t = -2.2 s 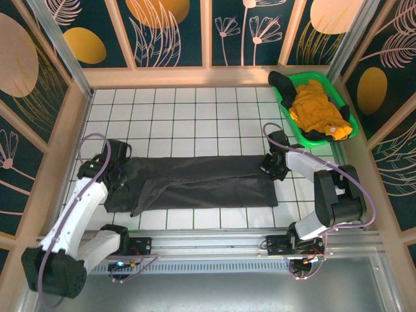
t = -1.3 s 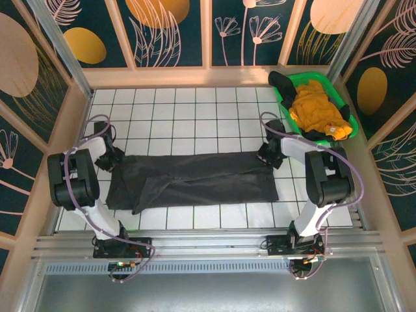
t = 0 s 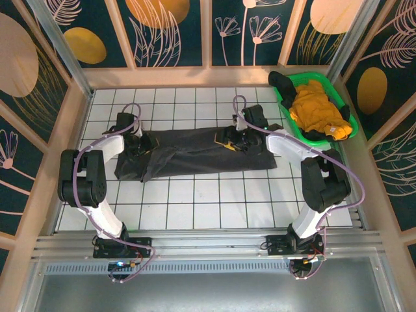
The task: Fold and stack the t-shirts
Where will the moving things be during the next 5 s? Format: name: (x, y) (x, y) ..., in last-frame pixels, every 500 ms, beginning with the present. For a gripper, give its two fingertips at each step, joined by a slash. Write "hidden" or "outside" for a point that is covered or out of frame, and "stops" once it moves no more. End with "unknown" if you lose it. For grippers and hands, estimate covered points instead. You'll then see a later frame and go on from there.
robot's left gripper: (152, 148)/(156, 145) (154, 151)/(156, 149) (167, 154)/(168, 154) (177, 172)/(183, 169) (170, 159)/(170, 159) (177, 170)/(177, 170) (155, 159)/(161, 155) (126, 161)/(132, 156) (130, 157)/(134, 154) (132, 157)/(134, 156) (131, 152)/(131, 152)

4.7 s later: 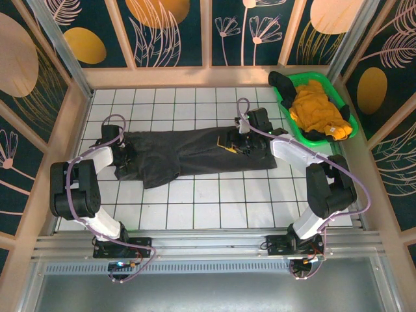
dark grey t-shirt: (193, 153) (194, 153) (194, 152) (194, 151) (194, 151) (200, 152) (205, 152) (208, 153) (208, 153) (207, 154) (205, 158)
robot's left gripper: (133, 157)/(134, 157) (129, 143)/(129, 143) (129, 142)/(130, 141) (119, 145)/(128, 139) (150, 148)/(151, 146) (160, 128)/(162, 126) (207, 103)/(211, 98) (188, 108)/(195, 101) (179, 204)/(189, 200) (183, 217)/(193, 213) (185, 218)/(186, 218)
robot's right gripper: (218, 143)/(225, 147) (218, 143)/(226, 146) (219, 142)/(227, 146) (238, 136)/(241, 138) (254, 135)/(255, 136) (256, 160)/(257, 160) (219, 195)/(225, 196) (237, 184)/(247, 187) (239, 206)/(245, 207) (235, 209)/(236, 209) (232, 215)/(233, 215)

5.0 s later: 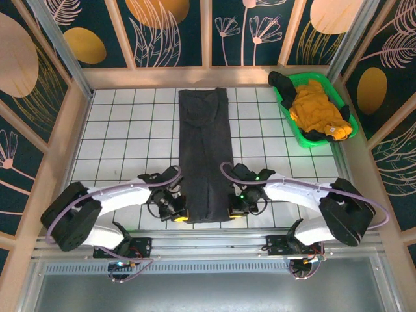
dark grey t-shirt: (205, 158) (205, 148) (205, 135) (205, 131) (205, 131) (205, 131) (205, 131) (205, 131) (204, 132) (206, 149) (208, 145)
robot's left gripper: (185, 219)/(186, 219) (191, 192)/(191, 192) (188, 146)/(188, 146) (182, 135)/(191, 128) (176, 166)/(182, 158) (181, 170)/(186, 164) (175, 172)/(181, 164) (180, 170)/(185, 164) (182, 167)/(182, 167) (179, 187)/(180, 186) (183, 152)/(183, 152)
robot's right gripper: (232, 215)/(233, 215) (228, 187)/(228, 187) (228, 144)/(228, 144) (222, 126)/(230, 131) (232, 151)/(242, 156) (227, 164)/(236, 169) (227, 166)/(232, 169) (228, 166)/(229, 167) (229, 166)/(229, 166) (226, 193)/(226, 194) (230, 164)/(230, 164)

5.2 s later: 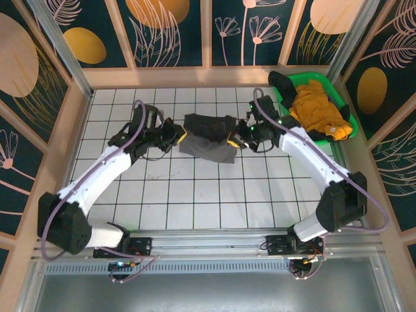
dark grey t-shirt: (209, 138) (209, 136) (209, 136) (209, 135) (200, 133) (154, 122) (117, 113) stops
robot's left gripper: (185, 133)/(185, 133) (186, 114)/(192, 106) (193, 150)/(200, 139) (215, 164)/(219, 150) (220, 151)/(220, 150) (161, 133)/(161, 133) (129, 127)/(129, 127) (120, 133)/(128, 117) (87, 141)/(103, 123) (100, 160)/(121, 150) (105, 150)/(127, 143)
robot's right gripper: (230, 142)/(230, 142) (231, 108)/(239, 116) (243, 123)/(252, 130) (243, 144)/(251, 152) (246, 141)/(254, 149) (244, 134)/(251, 141) (238, 130)/(245, 137) (238, 120)/(248, 131) (287, 107)/(307, 117) (285, 149)/(307, 156) (284, 142)/(306, 147)

